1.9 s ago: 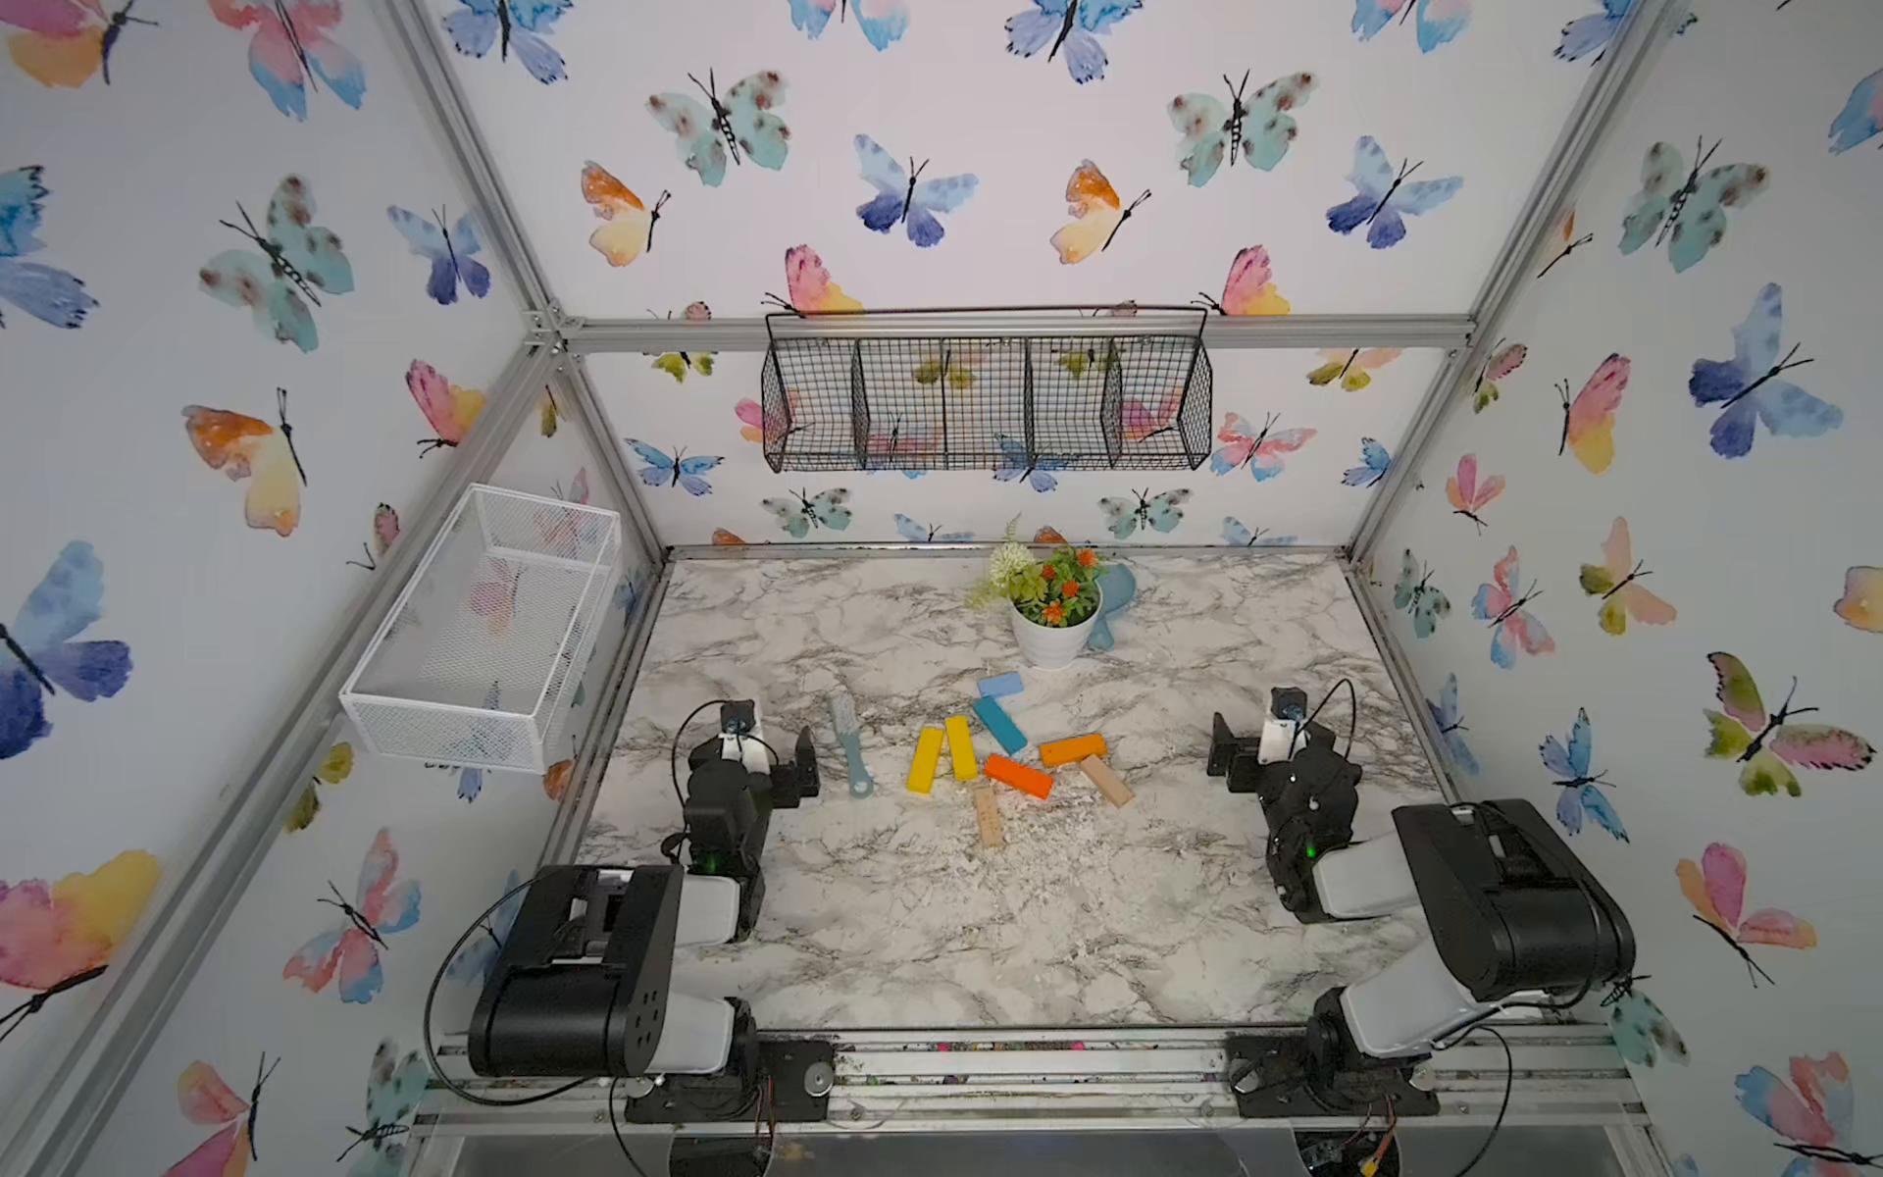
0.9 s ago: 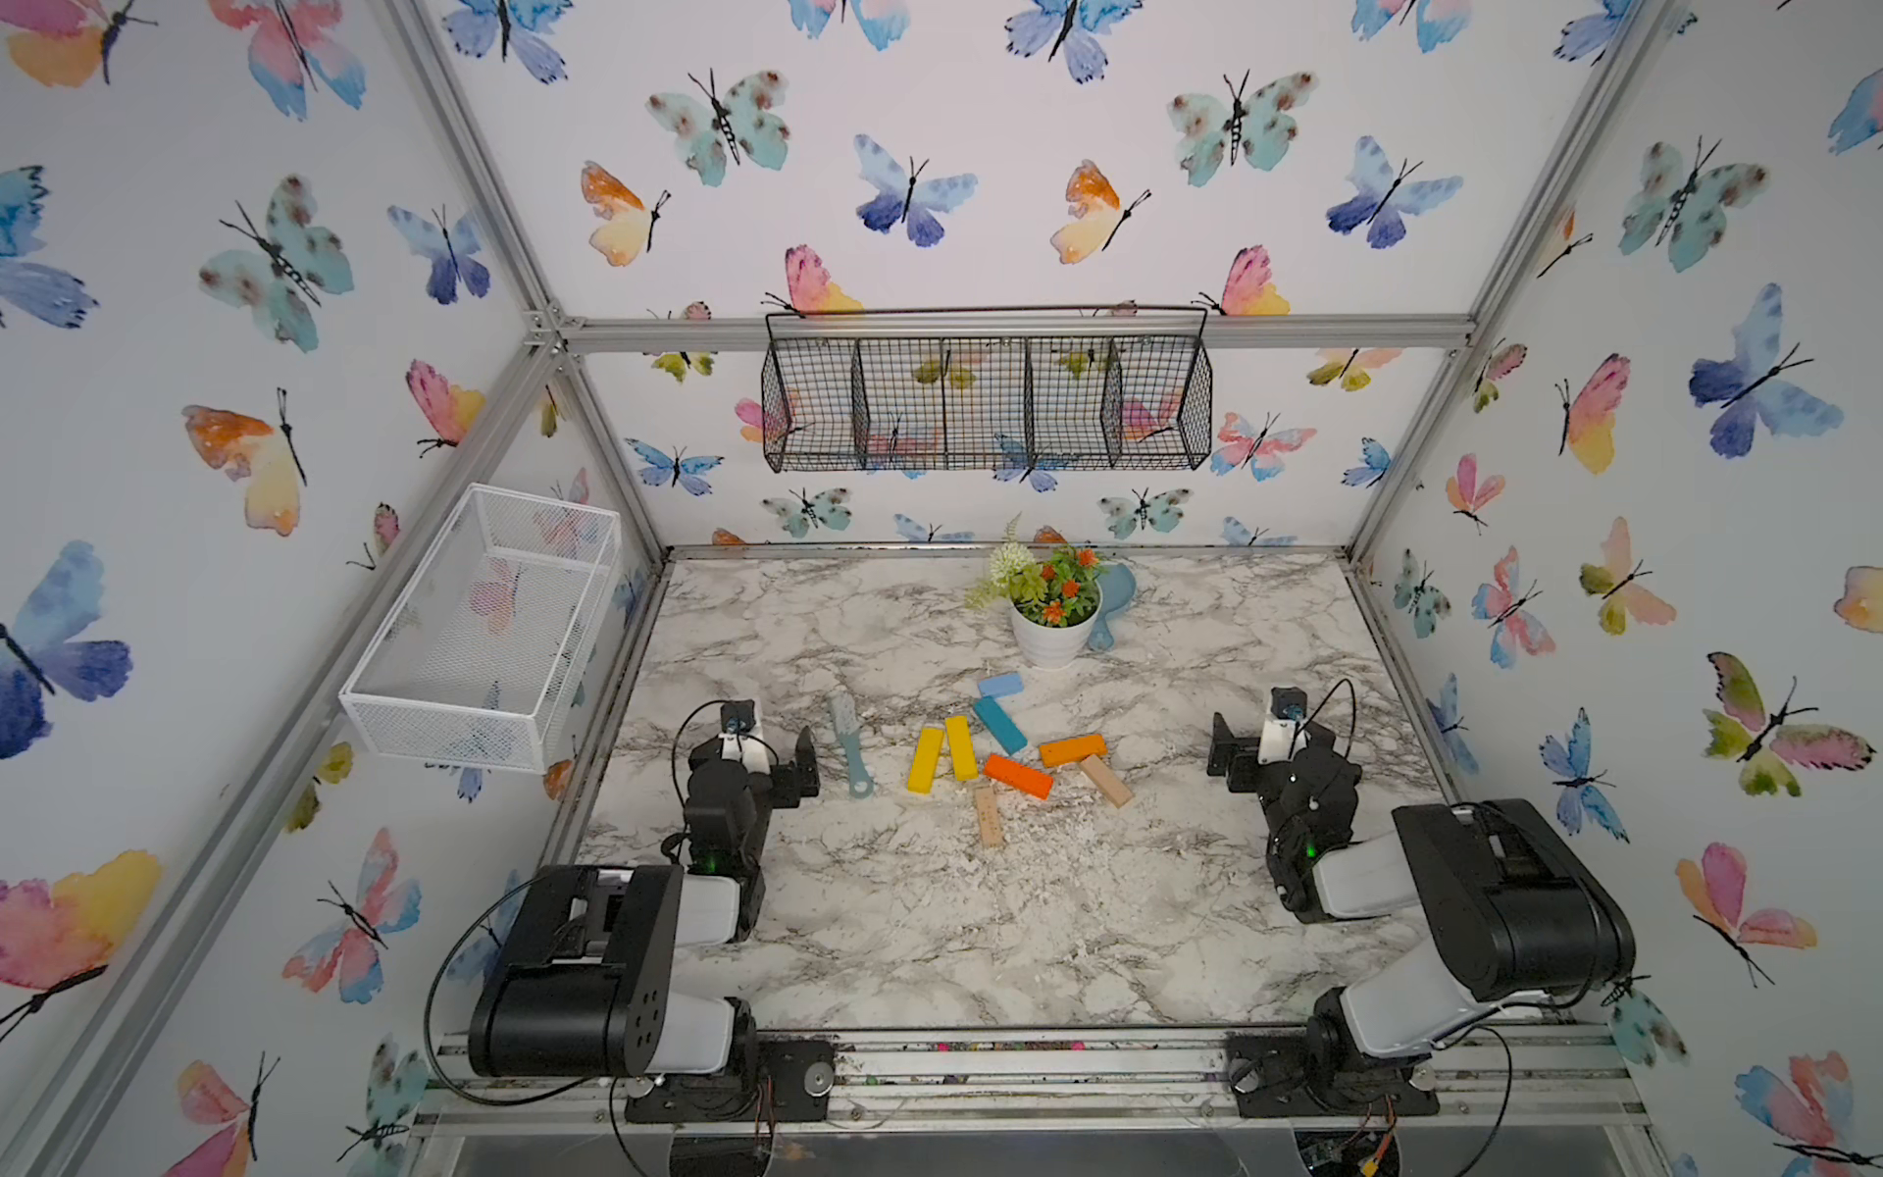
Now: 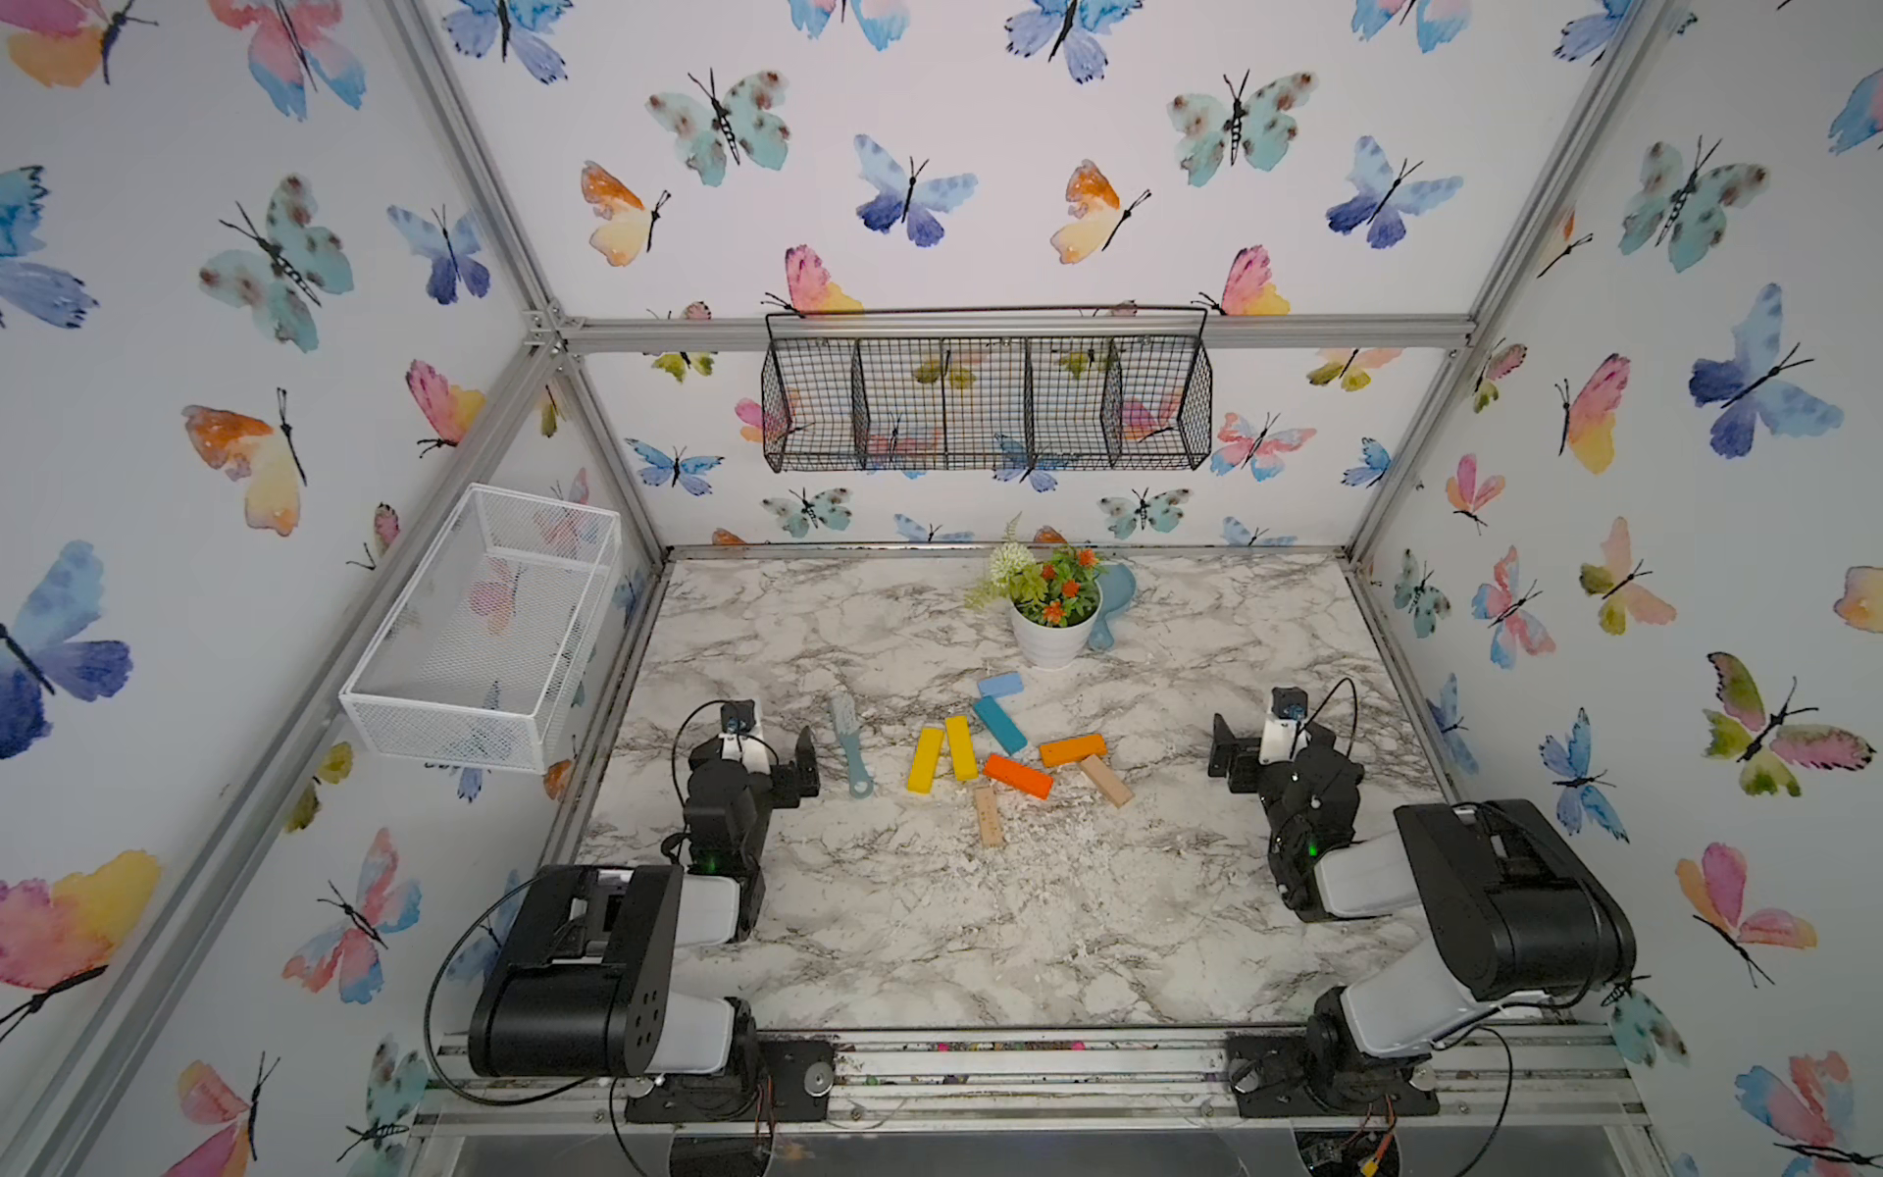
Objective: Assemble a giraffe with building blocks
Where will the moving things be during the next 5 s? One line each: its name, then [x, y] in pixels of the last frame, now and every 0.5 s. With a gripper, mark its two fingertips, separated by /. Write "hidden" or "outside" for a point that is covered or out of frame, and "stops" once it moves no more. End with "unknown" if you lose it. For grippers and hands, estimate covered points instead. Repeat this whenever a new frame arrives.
yellow block: [924, 759] [924, 759] [924, 759] [924, 759] [924, 759] [924, 759] [924, 759] [924, 759] [924, 759] [974, 783] [1000, 794]
yellow block: [959, 747] [959, 747] [959, 747] [959, 747] [959, 747] [959, 747] [959, 747] [959, 747] [961, 750] hidden [1045, 780]
red-orange block: [1018, 774] [1018, 774] [1018, 774] [1018, 774] [1018, 774] [1018, 774] [1018, 774] [1018, 774] [1018, 774] [1053, 783] [1089, 800]
left gripper: [741, 730]/[806, 730] [741, 730]/[806, 730] [741, 730]/[806, 730] [743, 707]/[810, 705] [780, 680]/[847, 681] [775, 688]/[828, 679] [825, 699]/[870, 696] [912, 698]/[951, 707] [937, 719]/[973, 735] [992, 742]/[1024, 762] [1015, 733]/[1050, 750]
right gripper: [1215, 715]/[1283, 718] [1215, 715]/[1283, 718] [1215, 715]/[1283, 718] [1219, 702]/[1287, 705] [1239, 653]/[1306, 665] [1249, 700]/[1305, 714] [1185, 727]/[1240, 737] [1156, 720]/[1212, 729] stops

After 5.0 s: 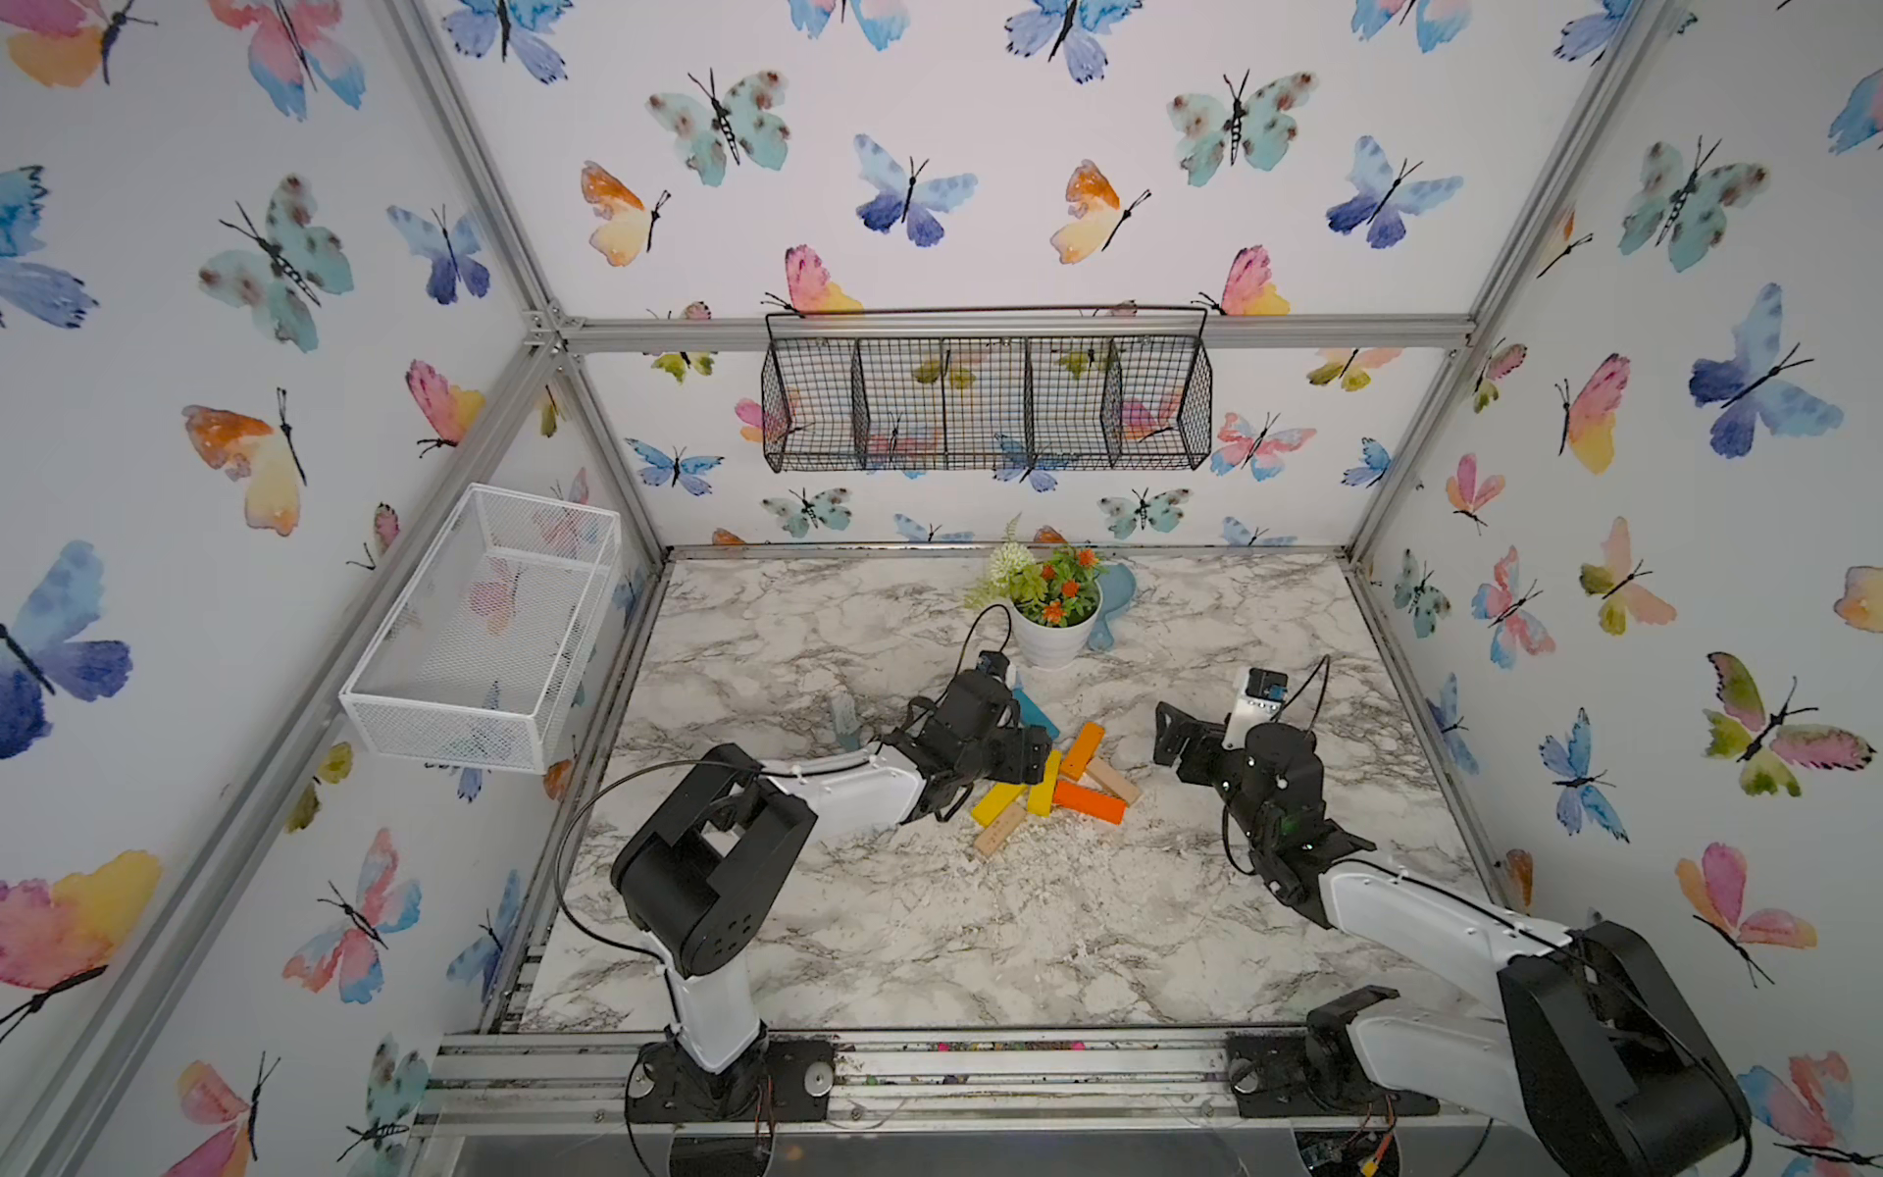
light blue block: [1000, 683] [1000, 683] hidden hidden hidden hidden hidden [1003, 686] [995, 686] [955, 686] [936, 689]
left gripper: [1015, 733]/[1050, 750] [981, 669]/[1006, 689] [988, 668]/[1007, 693] [994, 671]/[1009, 697] [996, 671]/[1011, 697] [995, 671]/[1010, 698] [986, 673]/[1000, 703] [985, 674]/[998, 703] [983, 677]/[992, 700] [941, 677]/[952, 700] [919, 680]/[931, 703]

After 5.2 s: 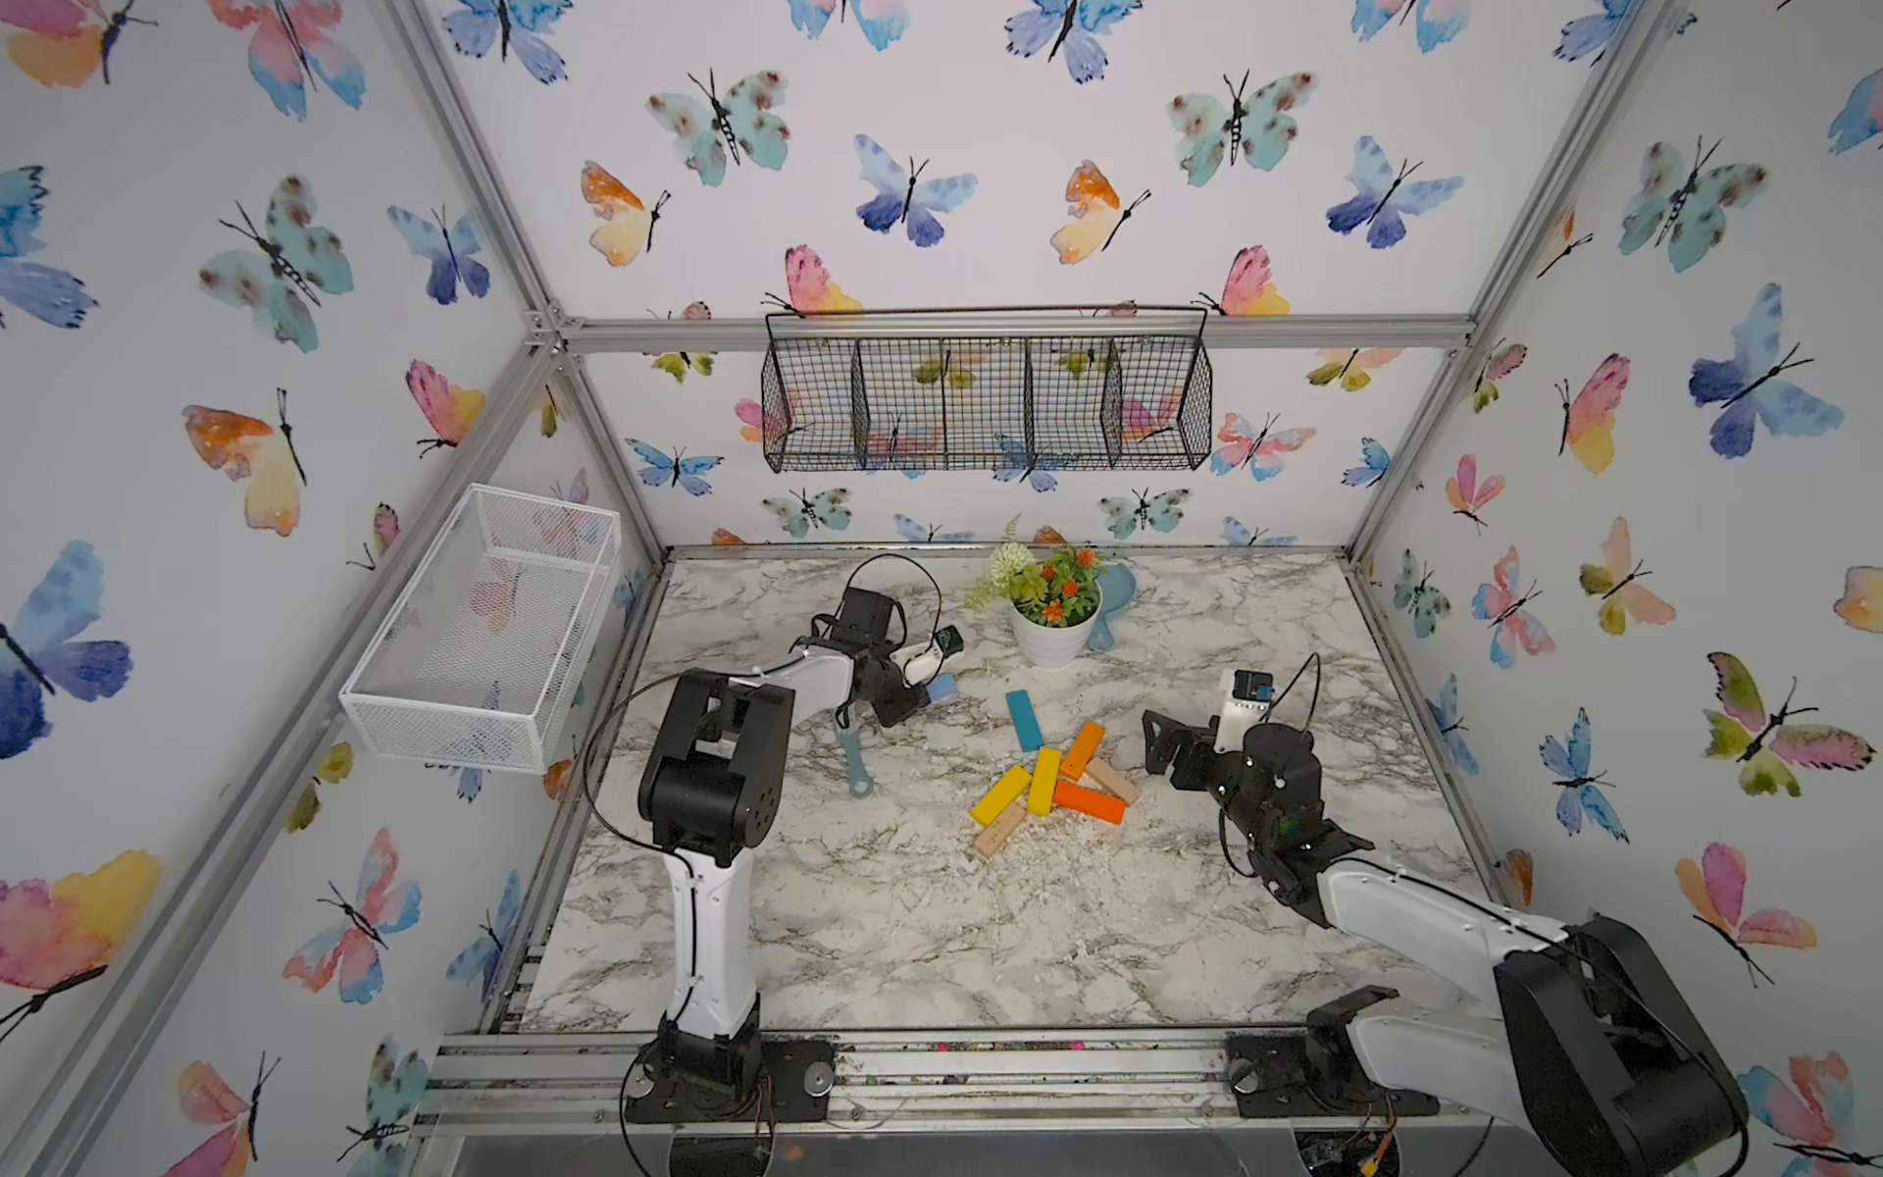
teal block: [1024, 718] [1024, 718] [1024, 718] [1024, 718] [1024, 718] [1024, 718] [1019, 720] [994, 703] [975, 699] stops
left gripper: [918, 683]/[930, 706] [928, 673]/[952, 708] [951, 670]/[987, 693] [920, 699]/[959, 721] [892, 726]/[933, 747] [894, 716]/[935, 740] [893, 715]/[934, 739] [881, 715]/[920, 737] stops
right gripper: [1144, 718]/[1203, 724] [1141, 722]/[1200, 725] [1135, 724]/[1193, 727] [1082, 733]/[1130, 725] [1031, 742]/[1070, 724] [1012, 742]/[1050, 726] [1006, 740]/[1037, 730] [982, 721]/[1012, 712] [963, 714]/[993, 705] stops

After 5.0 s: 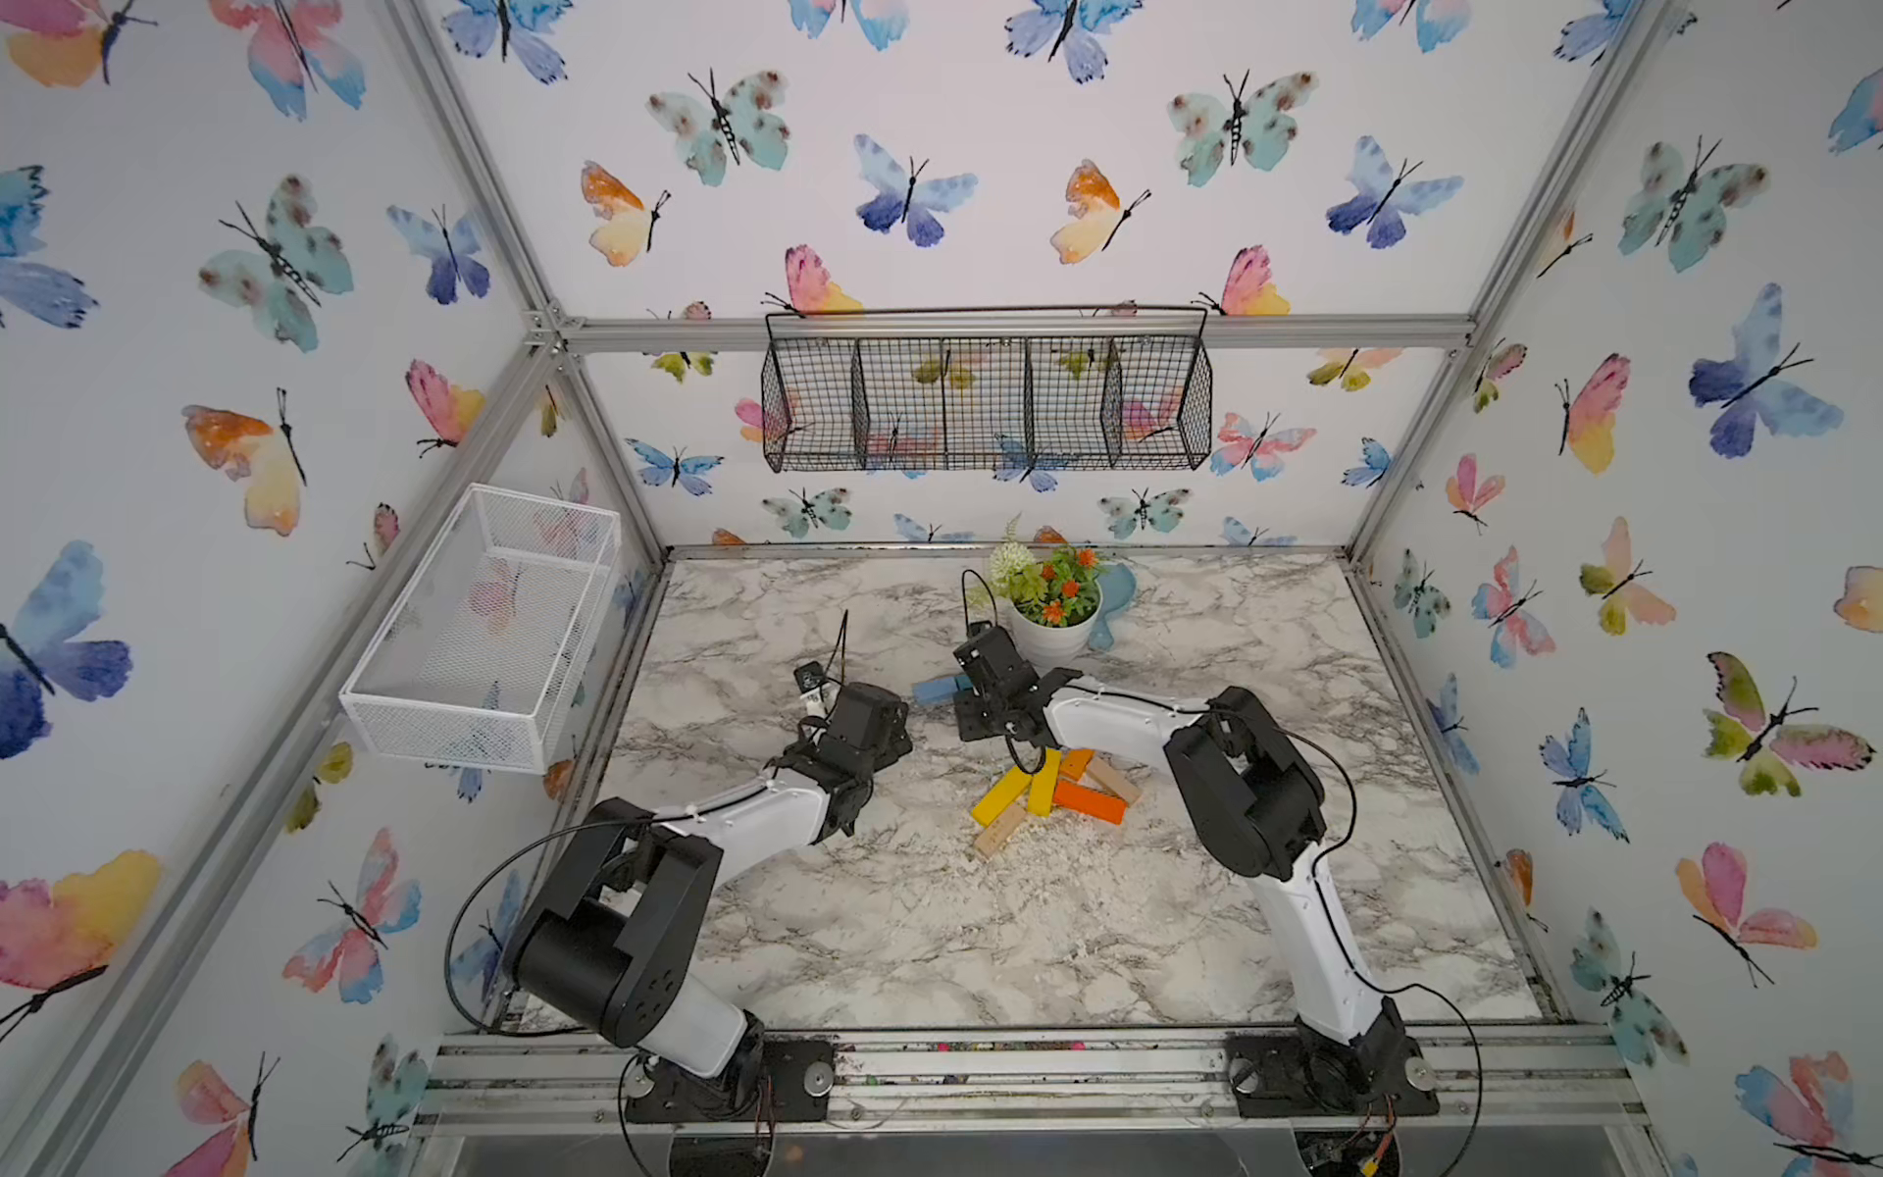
right gripper: [959, 715]/[989, 706] [958, 716]/[990, 707] [957, 717]/[991, 708] [959, 719]/[995, 710] [971, 724]/[1009, 712] [965, 792]/[1000, 771] [983, 818]/[1015, 797] [1000, 845]/[1031, 824] [977, 824]/[1009, 803] [903, 865]/[933, 842] [939, 865]/[968, 845]

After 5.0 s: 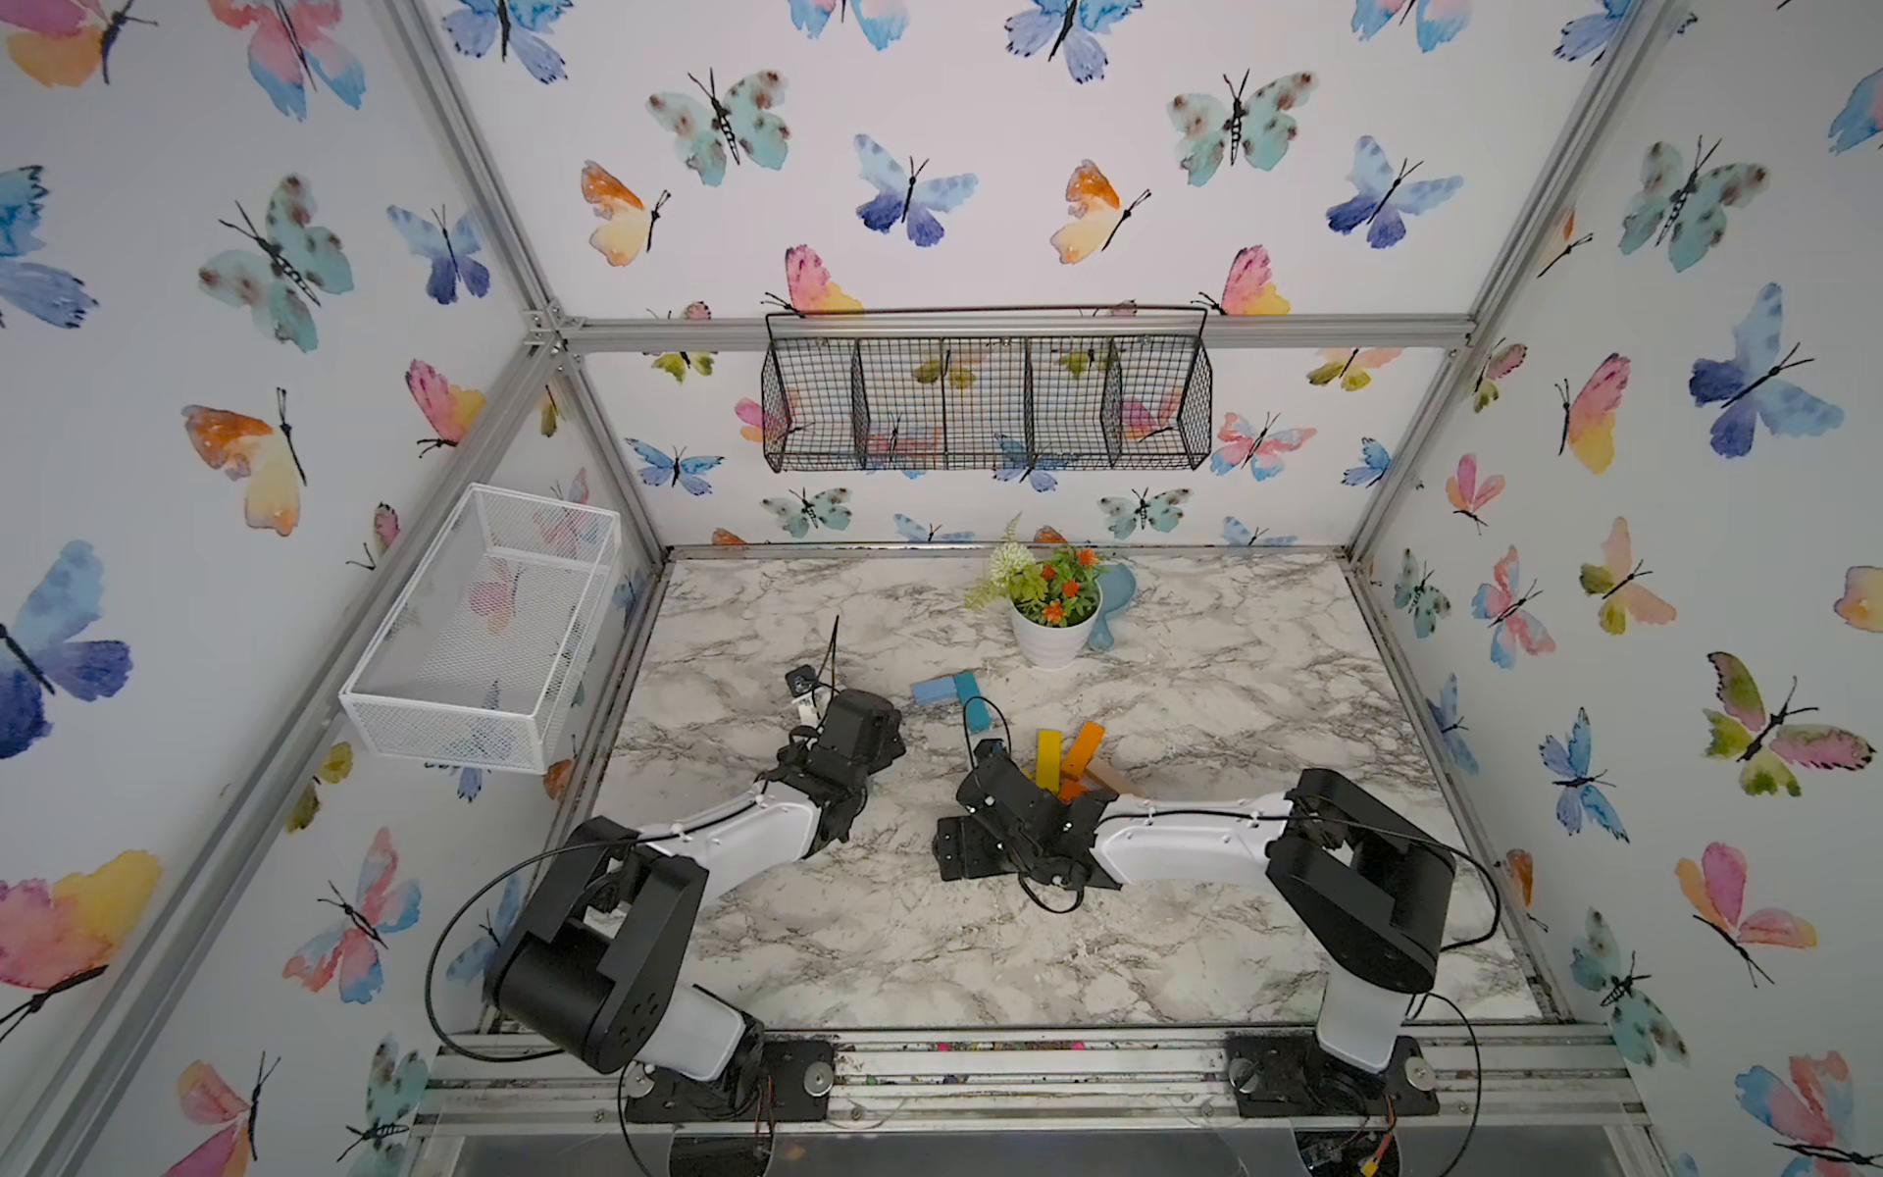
right gripper: [938, 865]/[968, 844] [956, 855]/[993, 848] [950, 835]/[992, 833] [952, 825]/[993, 824] [963, 812]/[1000, 807] [990, 798]/[1019, 786] [982, 787]/[1011, 775] stops

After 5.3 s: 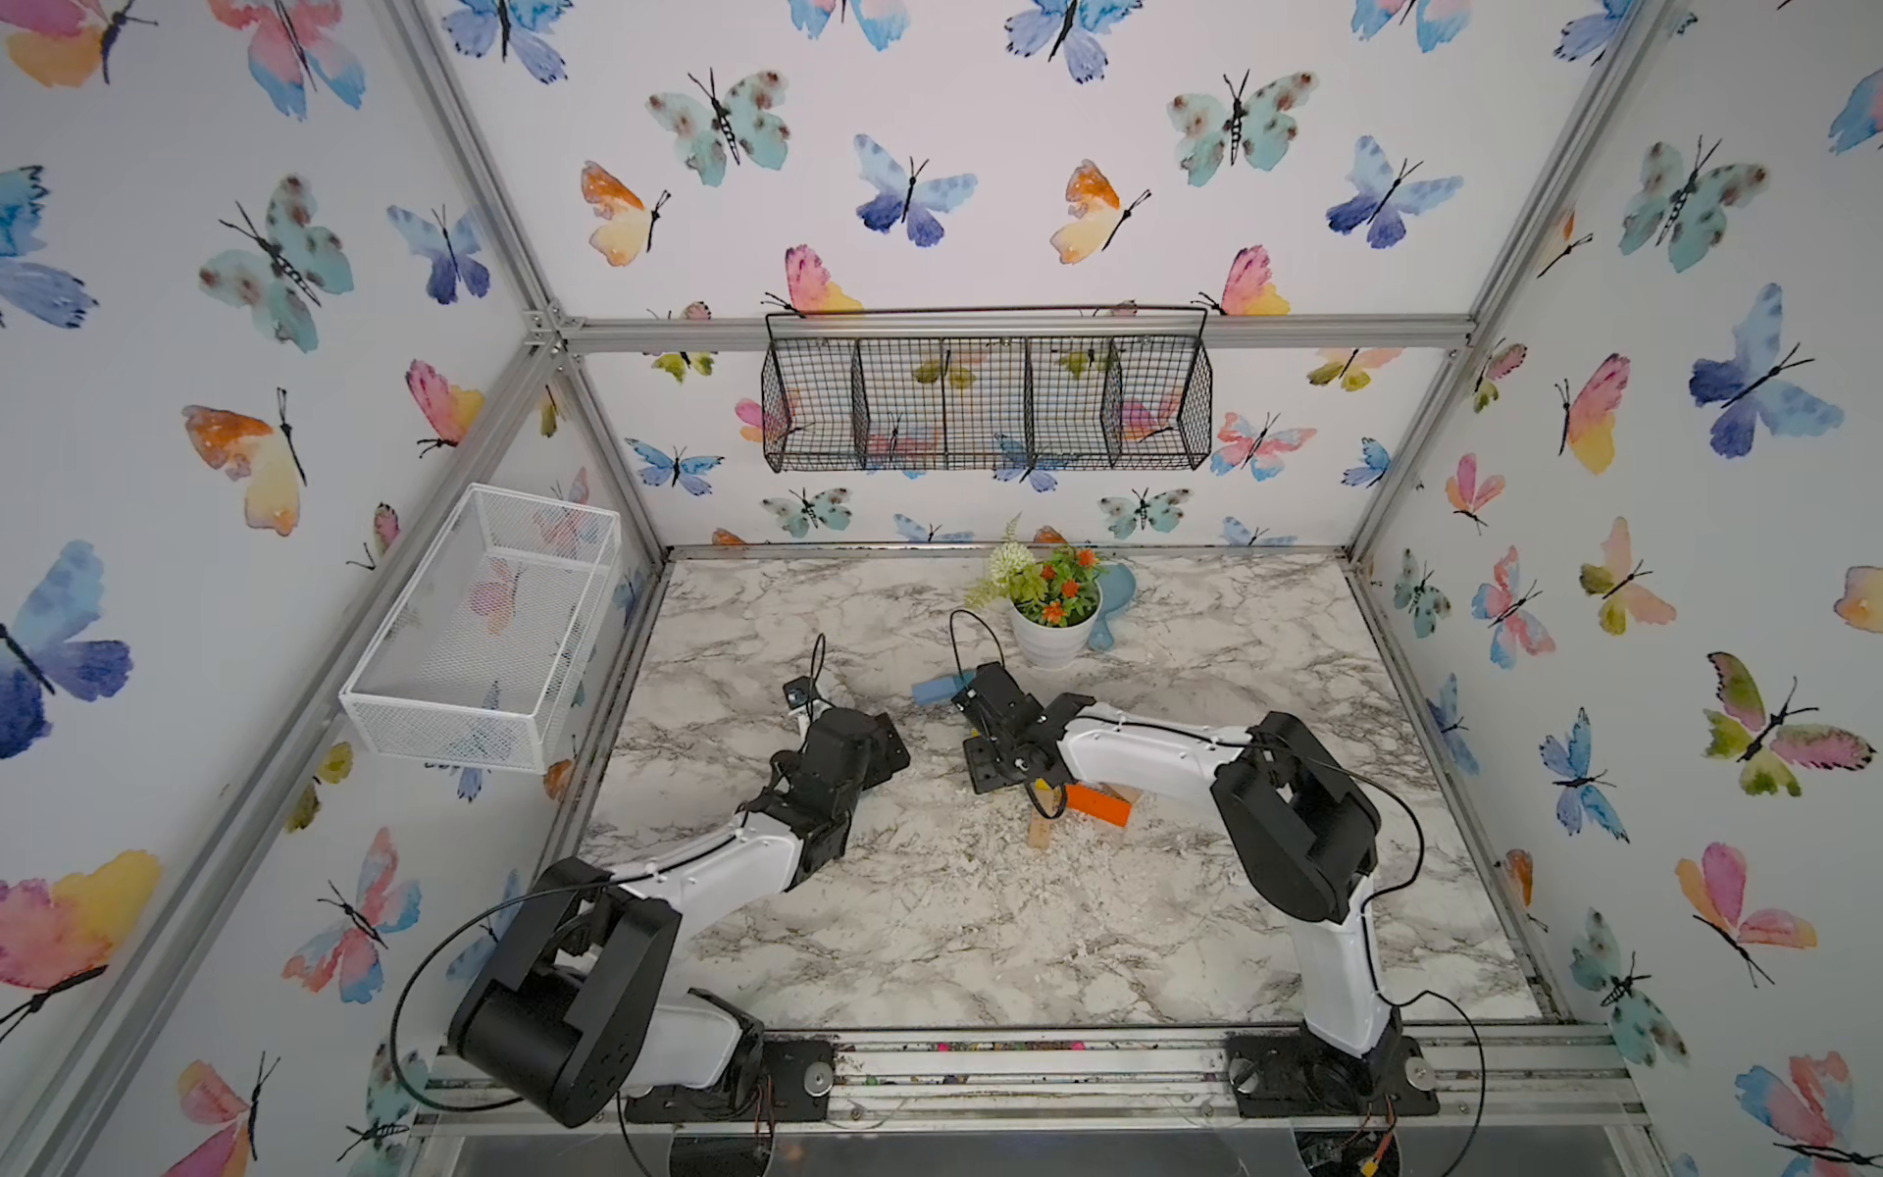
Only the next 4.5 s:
yellow block: hidden hidden [1048, 759] [1048, 759] [1048, 759] [1048, 759] [1046, 760] [1050, 768] hidden [1024, 827]
red-orange block: [1095, 803] hidden hidden hidden hidden [1150, 777] [1150, 777] [1150, 777] hidden hidden
natural wood block: [1039, 818] hidden hidden hidden hidden [1133, 786] [1133, 786] [1133, 786] hidden hidden
natural wood block: [1112, 780] hidden hidden hidden hidden hidden hidden hidden hidden [1148, 756]
left gripper: [853, 724]/[894, 727] [874, 730]/[921, 729] stops
right gripper: [974, 783]/[1015, 771] [991, 815]/[1030, 800] [1025, 836]/[1063, 823] [1062, 822]/[1101, 811] [1055, 783]/[1095, 776] [1025, 763]/[1067, 757] [1024, 776]/[1061, 771] [1030, 786]/[1062, 780] [1028, 828]/[1060, 819] [1003, 847]/[1036, 839]

